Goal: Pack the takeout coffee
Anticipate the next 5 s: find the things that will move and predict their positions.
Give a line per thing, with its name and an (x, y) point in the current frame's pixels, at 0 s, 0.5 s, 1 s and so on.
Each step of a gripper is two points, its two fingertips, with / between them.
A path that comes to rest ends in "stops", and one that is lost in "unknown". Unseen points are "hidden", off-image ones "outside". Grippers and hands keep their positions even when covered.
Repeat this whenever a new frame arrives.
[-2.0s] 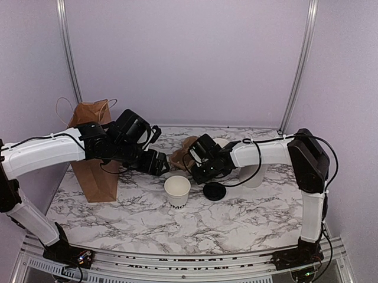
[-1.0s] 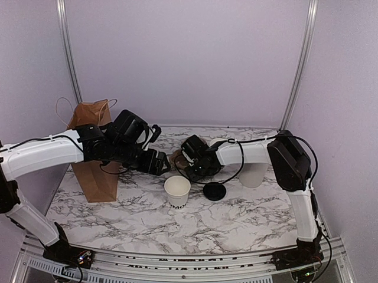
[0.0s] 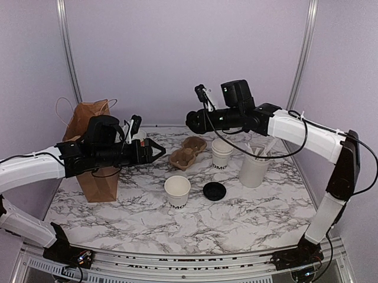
black plastic cup lid: (194, 121) (184, 94) (188, 68) (193, 62) (190, 64) (182, 69) (181, 82) (179, 126) (176, 158) (176, 169) (177, 177)
robot's left gripper: (149, 155)/(165, 151) (163, 125)/(169, 114) (172, 85)/(164, 69) (188, 77)/(175, 60) (191, 74)/(177, 61) (188, 70)/(179, 63) (184, 80)/(182, 77) (183, 128)/(183, 125) (183, 162)/(183, 160) (182, 175)/(183, 173) (184, 181)/(185, 180)
robot's right gripper: (187, 123)/(188, 123) (182, 87)/(182, 88) (196, 59)/(195, 60) (205, 51)/(203, 52) (203, 53)/(201, 54) (199, 64)/(194, 66) (206, 79)/(198, 86) (204, 108)/(207, 114) (196, 152)/(204, 154) (194, 159)/(203, 159) (193, 162)/(202, 163)

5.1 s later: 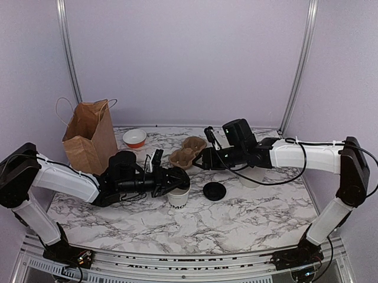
robot's right gripper: (193, 163)/(202, 163) (191, 165)/(200, 165) (190, 165)/(199, 165) (188, 168)/(198, 167) stops

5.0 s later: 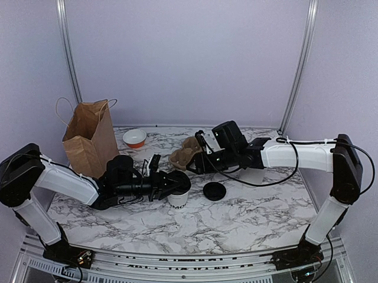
robot's left gripper: (179, 187)/(182, 182) (176, 187)/(178, 183) (171, 189)/(174, 184) (167, 189)/(170, 185) (165, 189)/(167, 185) (161, 189)/(164, 184) (157, 189)/(161, 185) (153, 182)/(160, 180) (155, 183)/(163, 181) (159, 181)/(168, 180) (160, 185)/(169, 184)
robot's right gripper: (187, 168)/(196, 167) (186, 169)/(195, 168) (183, 172)/(192, 171) (181, 175)/(190, 174) (180, 176)/(190, 175) (180, 176)/(190, 175) (182, 176)/(191, 175) (183, 178)/(193, 176) (181, 178)/(191, 175) (180, 181)/(191, 178) (181, 182)/(192, 178)

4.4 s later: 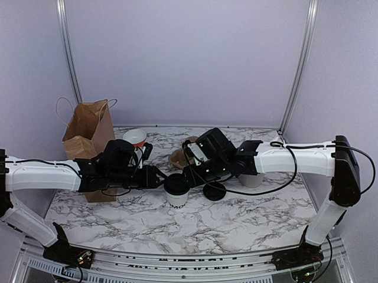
robot's right gripper: (181, 180)/(191, 177) (181, 181)/(191, 178) (181, 182)/(191, 178) (180, 183)/(191, 180) (181, 183)/(192, 180) (182, 180)/(192, 177) (191, 186)/(198, 185) (188, 184)/(194, 184) (188, 185)/(193, 185) (187, 184)/(192, 185) (188, 180)/(194, 180)

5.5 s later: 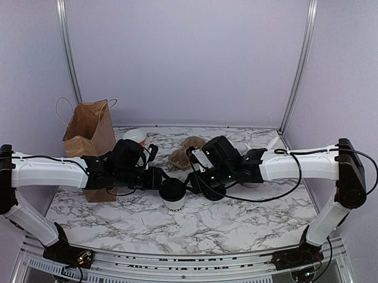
robot's left gripper: (161, 182)/(171, 182) (159, 181)/(168, 180) (152, 189)/(161, 188) (153, 192)/(161, 190) (153, 193)/(161, 191) (154, 194)/(162, 192) (156, 193)/(164, 192) (158, 193)/(166, 192) (158, 191)/(166, 190) (156, 185)/(166, 185) (163, 187)/(172, 187)
robot's right gripper: (184, 186)/(194, 183) (184, 183)/(194, 179) (181, 183)/(191, 180) (179, 184)/(188, 181) (178, 184)/(186, 182) (178, 187)/(186, 184) (178, 186)/(186, 183) (179, 186)/(187, 184) (180, 185)/(189, 182) (189, 172)/(197, 171) (192, 181)/(197, 180)

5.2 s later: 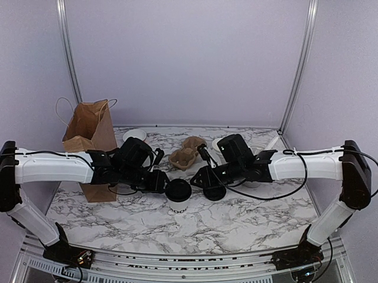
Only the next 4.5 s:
robot's left gripper: (163, 188)/(172, 188) (165, 187)/(174, 187) (167, 186)/(175, 186) (168, 183)/(177, 184) (165, 179)/(174, 179) (158, 182)/(167, 183) (157, 183)/(167, 184) (158, 186)/(167, 187) stops
robot's right gripper: (191, 183)/(196, 182) (190, 187)/(194, 187) (190, 189)/(194, 189) (191, 191)/(196, 191) (192, 190)/(198, 190) (186, 191)/(193, 189) (179, 198)/(192, 193) (178, 198)/(193, 191) (175, 199)/(191, 191) (173, 201)/(189, 193)

